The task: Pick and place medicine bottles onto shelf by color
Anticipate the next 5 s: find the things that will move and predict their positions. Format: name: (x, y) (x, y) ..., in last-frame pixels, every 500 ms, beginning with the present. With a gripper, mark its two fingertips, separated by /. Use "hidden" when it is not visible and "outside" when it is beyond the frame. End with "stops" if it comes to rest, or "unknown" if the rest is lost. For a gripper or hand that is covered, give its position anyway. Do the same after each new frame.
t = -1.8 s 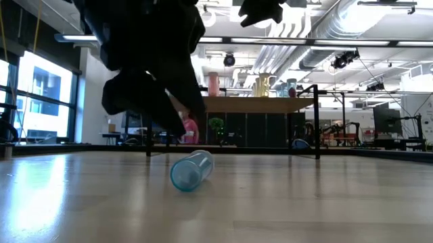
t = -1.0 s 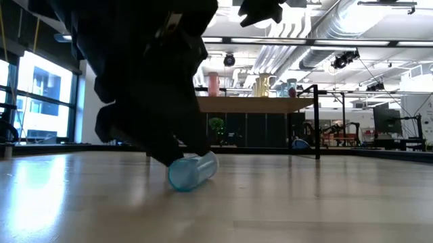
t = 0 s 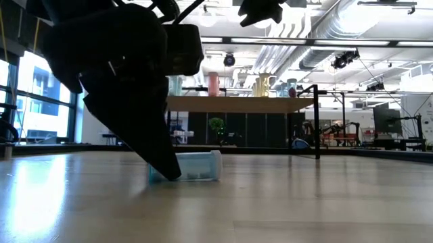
blue translucent medicine bottle: (185, 166) (228, 144) (263, 126) hidden hidden hidden hidden hidden hidden hidden hidden
robot's left gripper: (170, 183)/(170, 184) (186, 179)/(186, 180) (269, 124)/(273, 118) (315, 35)/(319, 24) outside outside outside outside outside outside outside
robot's right gripper: (239, 17)/(242, 26) (248, 3)/(250, 13) outside outside outside outside outside outside outside outside outside

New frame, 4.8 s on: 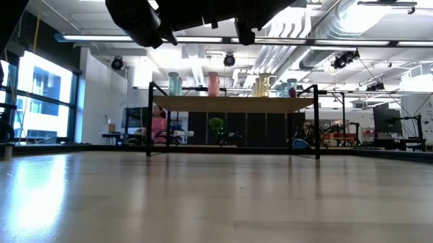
blue translucent medicine bottle: hidden hidden hidden hidden (302, 10) (305, 36) (302, 62) (300, 73) (299, 80) (298, 85) (297, 86)
robot's left gripper: outside (298, 11)/outside (287, 19)/(294, 1) outside (202, 9)/outside (190, 20)/(191, 6) stops
robot's right gripper: outside outside outside outside (301, 1)/(302, 4) (304, 32)/(305, 34) (298, 58)/(300, 61) (295, 76)/(297, 78) (294, 78)/(296, 80) (293, 82)/(295, 84) (294, 82)/(296, 84)

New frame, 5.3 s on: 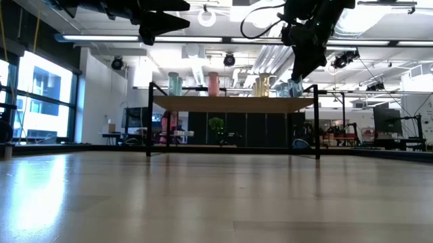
robot's left gripper: (190, 23)/(190, 9) (190, 23)/(190, 8) (190, 23)/(190, 8) (190, 23)/(190, 9) (177, 15)/(174, 0) (149, 31)/(143, 17) (128, 59)/(119, 47) (121, 45)/(109, 31) (114, 34)/(103, 19) (114, 55)/(105, 44) (114, 57)/(105, 45)
robot's right gripper: (293, 81)/(295, 83) (294, 83)/(296, 85) (294, 84)/(298, 87) (288, 74)/(292, 78) (287, 53)/(291, 58) (301, 26)/(301, 34) (314, 40)/(310, 51) (327, 65)/(321, 75) (347, 54)/(339, 64) (352, 48)/(343, 58) (345, 59)/(337, 68)

